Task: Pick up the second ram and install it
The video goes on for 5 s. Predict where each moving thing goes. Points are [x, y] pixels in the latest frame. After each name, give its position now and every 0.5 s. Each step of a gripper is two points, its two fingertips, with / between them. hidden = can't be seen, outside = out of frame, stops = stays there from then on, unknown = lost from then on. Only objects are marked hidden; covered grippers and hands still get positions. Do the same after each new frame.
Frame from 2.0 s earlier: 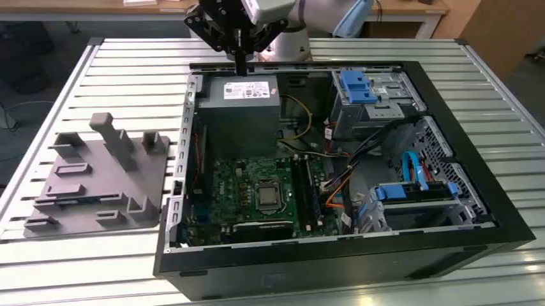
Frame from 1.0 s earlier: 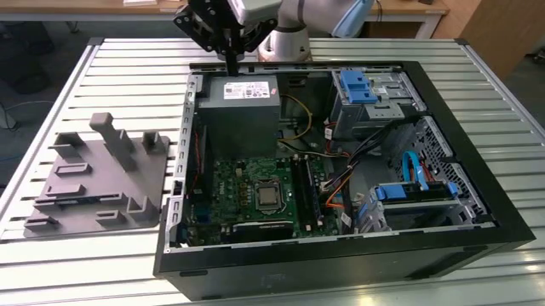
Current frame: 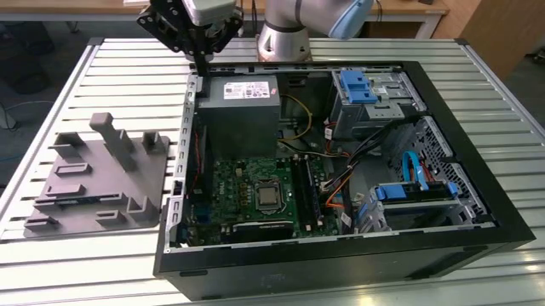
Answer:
gripper: [206, 78]/[206, 78] [191, 79]/[191, 79] [176, 79]/[176, 79] [161, 80]/[161, 80] [148, 80]/[148, 80] [139, 81]/[139, 81] [130, 81]/[129, 81] [118, 82]/[118, 82] [108, 82]/[108, 82] [94, 83]/[94, 83] [82, 84]/[82, 84]

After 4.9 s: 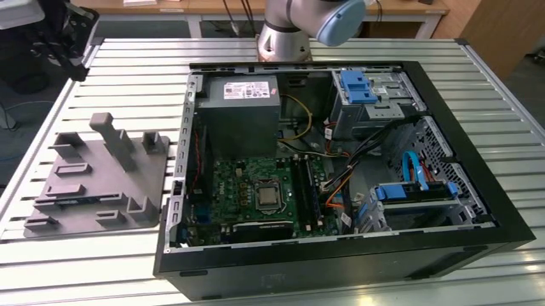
gripper: [85, 83]/[85, 83] [72, 84]/[72, 84] [59, 85]/[59, 85] [48, 86]/[47, 86] [44, 90]/[44, 90] [45, 91]/[45, 91] [44, 92]/[44, 92] [40, 94]/[40, 94] [37, 96]/[36, 96] [34, 98]/[34, 98] [32, 100]/[32, 100]

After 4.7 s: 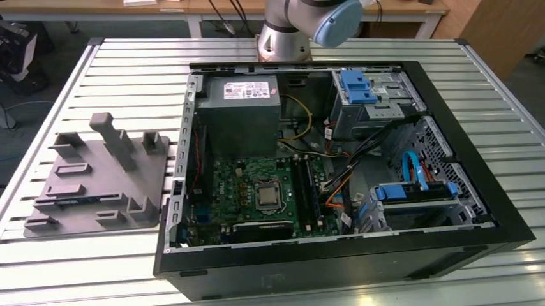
gripper: [33, 98]/[33, 98] [31, 100]/[31, 100] [29, 102]/[29, 102] [27, 104]/[27, 104] [26, 106]/[26, 106] [24, 108]/[24, 108] [23, 111]/[22, 111] [22, 112]/[21, 112] [20, 113]/[20, 113] [17, 116]/[17, 116] [15, 120]/[15, 120]

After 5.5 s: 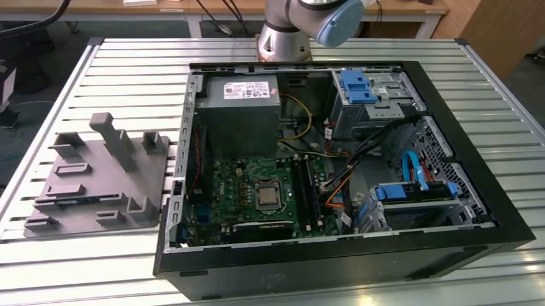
gripper: [17, 128]/[17, 128] [22, 134]/[22, 134] [29, 138]/[29, 138] [35, 140]/[35, 140] [39, 141]/[39, 141] [42, 142]/[42, 142] [45, 144]/[45, 144] [48, 145]/[48, 145] [50, 146]/[50, 146] [52, 147]/[52, 147] [55, 148]/[55, 148]

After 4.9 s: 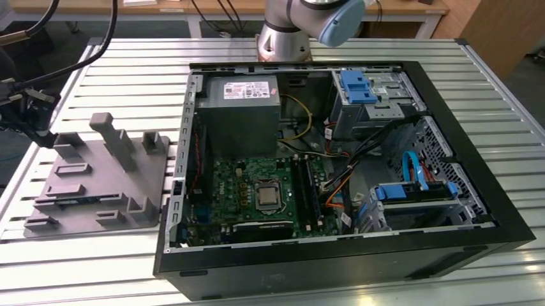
gripper: [55, 148]/[55, 148] [57, 149]/[57, 149] [60, 151]/[60, 151] [63, 152]/[63, 152] [67, 153]/[67, 153] [69, 154]/[68, 154] [71, 155]/[71, 155] [75, 157]/[75, 157] [75, 164]/[75, 164] [73, 172]/[73, 172] [74, 180]/[73, 180]

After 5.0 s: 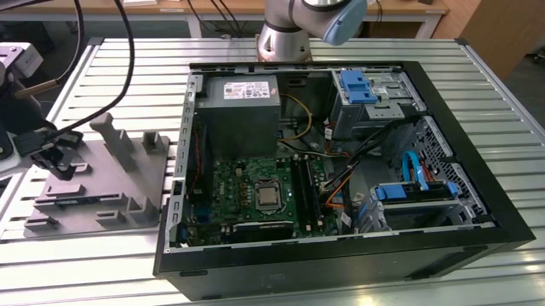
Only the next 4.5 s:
gripper: [74, 180]/[73, 180] [75, 186]/[75, 186] [78, 189]/[77, 189] [80, 192]/[80, 192] [83, 194]/[83, 194] stops

